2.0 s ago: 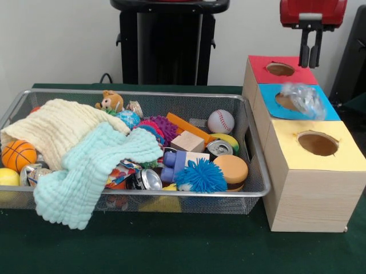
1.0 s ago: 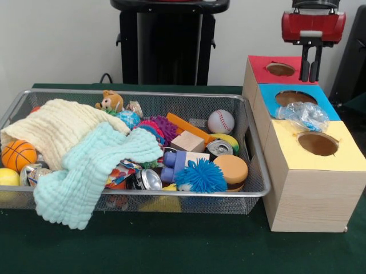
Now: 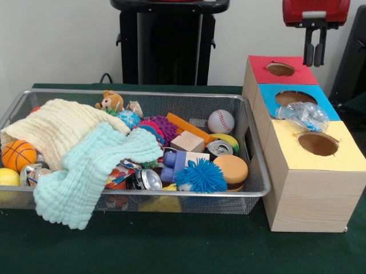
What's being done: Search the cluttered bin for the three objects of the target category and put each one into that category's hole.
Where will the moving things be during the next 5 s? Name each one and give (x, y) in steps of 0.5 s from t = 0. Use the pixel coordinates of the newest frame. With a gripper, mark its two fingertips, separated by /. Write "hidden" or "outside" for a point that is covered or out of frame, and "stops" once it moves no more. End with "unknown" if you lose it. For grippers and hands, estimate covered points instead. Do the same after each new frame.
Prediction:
gripper: (309, 65)/(309, 65) (302, 69)/(302, 69) (304, 79)/(304, 79) (308, 86)/(308, 86) (311, 91)/(311, 91) (303, 106)/(303, 106) (297, 122)/(297, 122) (286, 131)/(286, 131) (279, 131)/(279, 131) (279, 132)/(278, 131) (292, 134)/(267, 133)

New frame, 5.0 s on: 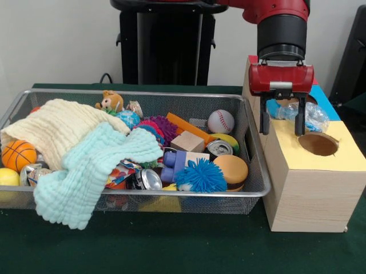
crushed clear plastic bottle: (305, 116) (305, 116) (305, 116) (306, 114) (309, 113) (310, 111) (311, 110) (310, 108) (306, 106) (303, 104) (302, 103)
gripper: (291, 133)/(266, 132) (299, 136)/(273, 136) (315, 136)/(289, 137) (329, 133)/(304, 135) (337, 133)/(312, 135) (342, 133)/(317, 134) (341, 132)/(316, 133) (335, 129)/(310, 130) (320, 126)/(296, 125) (311, 122)/(288, 120) (311, 121)/(288, 119)

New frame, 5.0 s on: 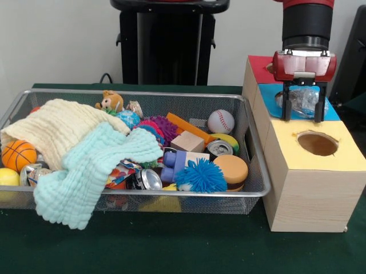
gripper: (311, 121)/(288, 119) (312, 119)/(288, 117) (312, 117)/(289, 115) (313, 115)/(290, 114) (310, 115)/(288, 113) (307, 113)/(285, 111) (304, 112)/(282, 110) (302, 111)/(281, 109) (301, 111)/(280, 108) stops

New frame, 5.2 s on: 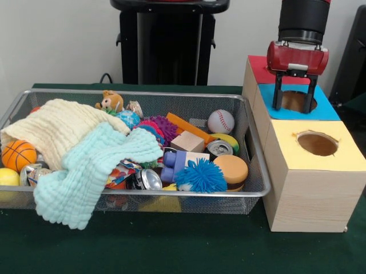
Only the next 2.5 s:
gripper: (299, 111)/(278, 108) (279, 109)/(256, 106) (222, 96)/(200, 93) (189, 102)/(168, 98) (193, 110)/(172, 106) (182, 112)/(162, 109)

